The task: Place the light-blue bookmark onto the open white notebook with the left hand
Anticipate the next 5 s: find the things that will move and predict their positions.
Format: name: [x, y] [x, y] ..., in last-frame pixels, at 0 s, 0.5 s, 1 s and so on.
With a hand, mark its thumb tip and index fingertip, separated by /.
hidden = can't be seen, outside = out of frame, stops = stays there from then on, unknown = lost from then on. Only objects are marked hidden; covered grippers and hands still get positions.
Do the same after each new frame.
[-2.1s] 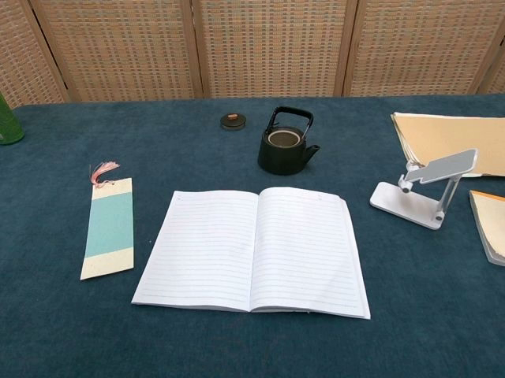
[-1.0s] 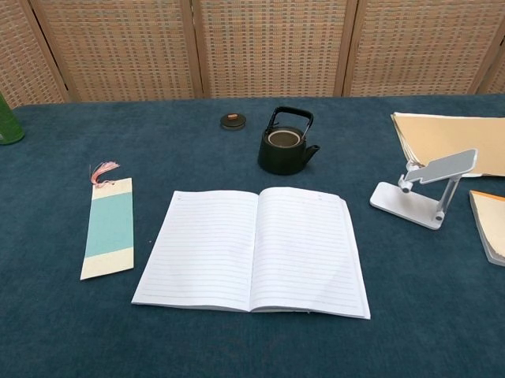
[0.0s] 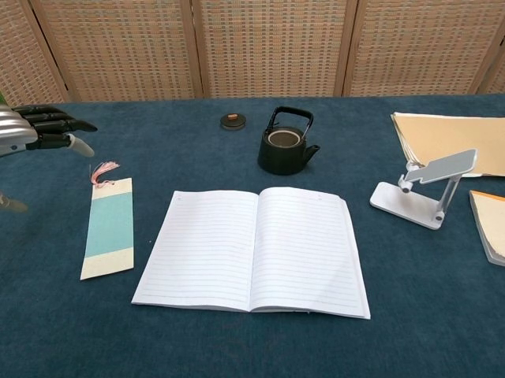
light-blue bookmark with pink tassel: [110, 227] [110, 227] [110, 227] [110, 227] [110, 227] [110, 227] [110, 227] [110, 227] [112, 226] [118, 219] [140, 208]
left robot hand: [26, 209]/[92, 154] [54, 217]/[107, 182] [72, 227]/[127, 197] [76, 233]/[131, 204] [82, 236]/[136, 209] [84, 238]/[138, 212] [84, 239]/[139, 213] [86, 238]/[138, 214] [87, 237]/[138, 214] [93, 232]/[143, 208] [117, 215]/[167, 193]

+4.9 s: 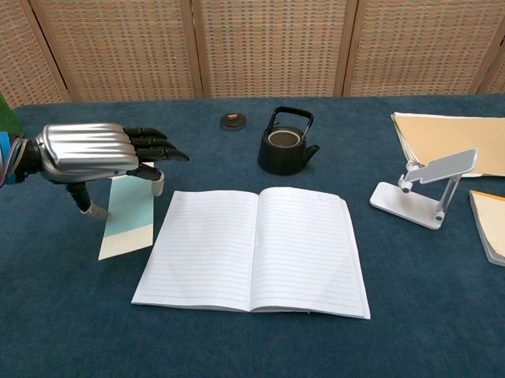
light-blue bookmark with pink tassel: [130, 208] [174, 212] [200, 235] [209, 243] [220, 246] [228, 247] [247, 239] [247, 239] [247, 241] [245, 245] [234, 245]
left robot hand: [107, 217]/[157, 194] [151, 213]/[202, 195] [178, 230]/[231, 218] [189, 236]/[242, 226] [198, 240]/[251, 230] [203, 238]/[262, 227] [206, 223]/[279, 206] [191, 207]/[253, 212] [196, 219]/[255, 227] [198, 233]/[254, 243] [188, 232]/[243, 242]

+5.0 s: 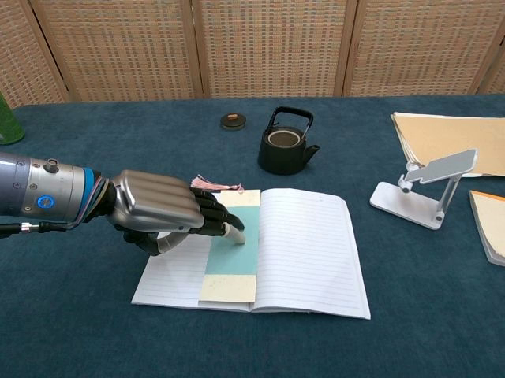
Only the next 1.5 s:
left robot hand: [188, 232]/[243, 242] [181, 230]/[238, 242] [179, 229]/[236, 240] [181, 221]/[238, 229]

